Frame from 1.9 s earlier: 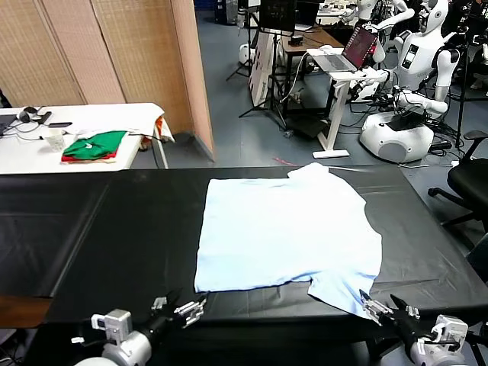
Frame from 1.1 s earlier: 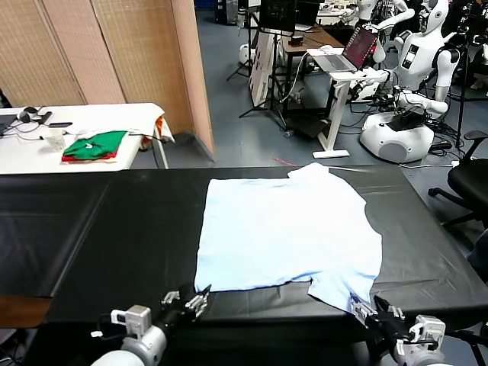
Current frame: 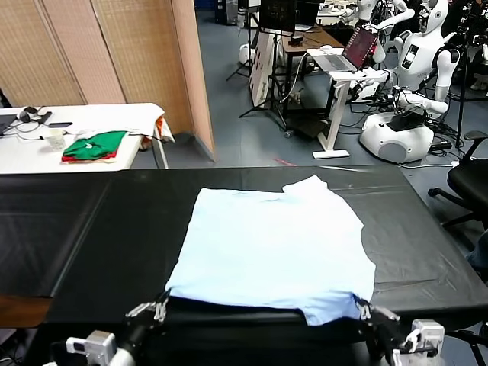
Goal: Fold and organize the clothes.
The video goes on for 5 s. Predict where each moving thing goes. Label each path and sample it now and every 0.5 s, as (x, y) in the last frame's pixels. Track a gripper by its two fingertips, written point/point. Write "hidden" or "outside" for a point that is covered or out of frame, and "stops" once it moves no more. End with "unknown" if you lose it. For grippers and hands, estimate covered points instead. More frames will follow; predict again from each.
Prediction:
light blue T-shirt: (276, 251) (277, 242) (279, 234) (280, 227) (280, 227) (279, 228) (269, 233) (256, 244) (251, 250) stops
robot's left gripper: (175, 275)/(178, 275) (187, 250)/(190, 250) (196, 232)/(198, 232) (195, 223)/(204, 226) (183, 248)/(210, 253) (192, 256)/(197, 257) (179, 261)/(182, 262) (163, 286)/(166, 287) (139, 290)/(171, 295) (143, 241)/(173, 244) (161, 210)/(186, 210)
robot's right gripper: (358, 267)/(355, 267) (353, 244)/(350, 244) (347, 237)/(345, 237) (359, 251)/(336, 252) (371, 270)/(340, 272) (359, 273)/(350, 274) (348, 269)/(346, 269) (343, 279)/(340, 280) (356, 270)/(326, 278) (348, 210)/(318, 216) (322, 187)/(297, 192)

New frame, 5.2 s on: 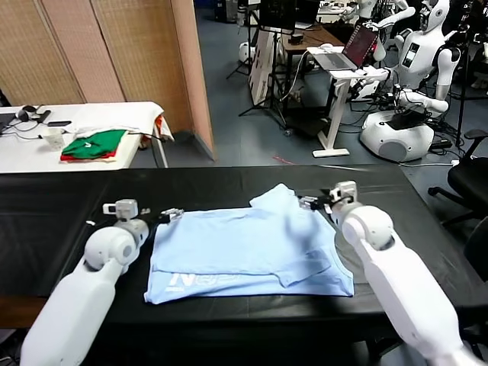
light blue T-shirt: (251, 251) (251, 251) (251, 251) (252, 250) (251, 253) (251, 263) stops
robot's left gripper: (161, 206)/(185, 206) (159, 214)/(183, 213) (166, 216)/(175, 216) (167, 211)/(169, 211) (162, 221)/(164, 221) (167, 236)/(170, 237) (164, 253)/(166, 254) (143, 244)/(174, 251) (155, 245)/(183, 248) (162, 244)/(187, 246) (172, 243)/(175, 243)
robot's right gripper: (316, 186)/(292, 192) (307, 190)/(284, 195) (292, 194)/(287, 196) (299, 189)/(297, 190) (317, 204)/(314, 205) (325, 238)/(323, 239) (320, 255)/(317, 256) (344, 239)/(315, 246) (345, 223)/(317, 226) (343, 227)/(316, 229) (331, 226)/(328, 227)

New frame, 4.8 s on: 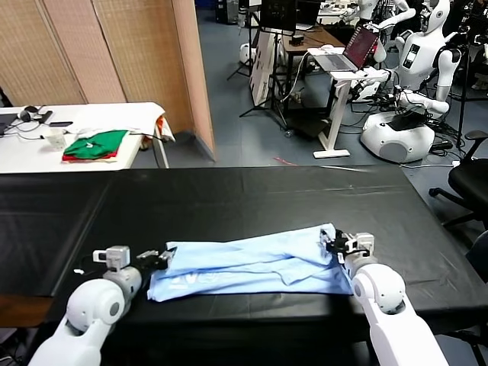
light blue T-shirt: (252, 265) (252, 262) (252, 261) (253, 261) (252, 261) (243, 260) (211, 259) (211, 258) (230, 258) (234, 258) (234, 259)
robot's left gripper: (173, 246)/(179, 246) (171, 233)/(174, 234) (154, 225)/(180, 230) (147, 254)/(174, 252) (154, 254)/(181, 254) (168, 254)/(171, 254) (121, 244)/(125, 245) (159, 237)/(163, 238) (240, 234)/(243, 235) (261, 239)/(264, 239) (260, 245)/(280, 247)
robot's right gripper: (331, 227)/(323, 227) (329, 230)/(326, 230) (345, 228)/(318, 228) (357, 231)/(327, 230) (356, 230)/(327, 230) (352, 227)/(323, 227) (351, 230)/(321, 230) (355, 235)/(325, 235) (364, 254)/(333, 253) (362, 255)/(331, 255) (348, 255)/(318, 258)

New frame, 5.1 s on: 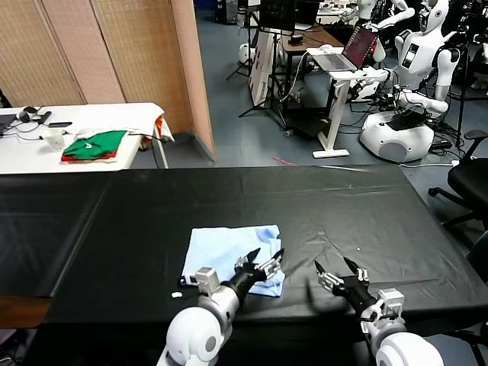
light blue T-shirt: (234, 259) (234, 259) (234, 259) (234, 259) (220, 257) (152, 247) (118, 245) (144, 253) (178, 260) (180, 260) (192, 259)
robot's left gripper: (260, 248)/(286, 250) (223, 234)/(250, 234) (187, 237)/(214, 236) (185, 251)/(208, 244) (191, 247)/(194, 246) (131, 232)/(135, 232) (95, 208)/(99, 209) (194, 240)/(198, 241) (207, 236)/(232, 240) (181, 236)/(211, 241) (173, 240)/(203, 244)
robot's right gripper: (344, 254)/(315, 257) (310, 241)/(281, 247) (294, 244)/(266, 251) (309, 243)/(279, 250) (309, 243)/(279, 250) (314, 244)/(285, 250) (310, 248)/(281, 253) (308, 252)/(279, 256) (276, 256)/(250, 260) (236, 260)/(211, 264) (240, 257)/(237, 258)

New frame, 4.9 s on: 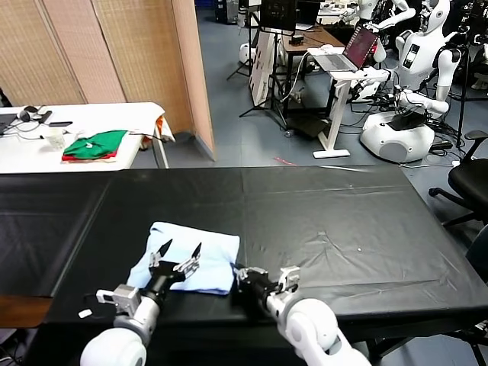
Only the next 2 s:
light blue T-shirt: (186, 259) (215, 260) (233, 261) stops
robot's left gripper: (174, 239)/(204, 242) (159, 238)/(190, 239) (139, 247)/(172, 249) (127, 276)/(163, 277) (130, 297)/(165, 299)
robot's right gripper: (232, 259)/(229, 260) (288, 256)/(274, 259) (327, 250)/(296, 257) (370, 293)/(330, 296) (381, 318)/(339, 316)

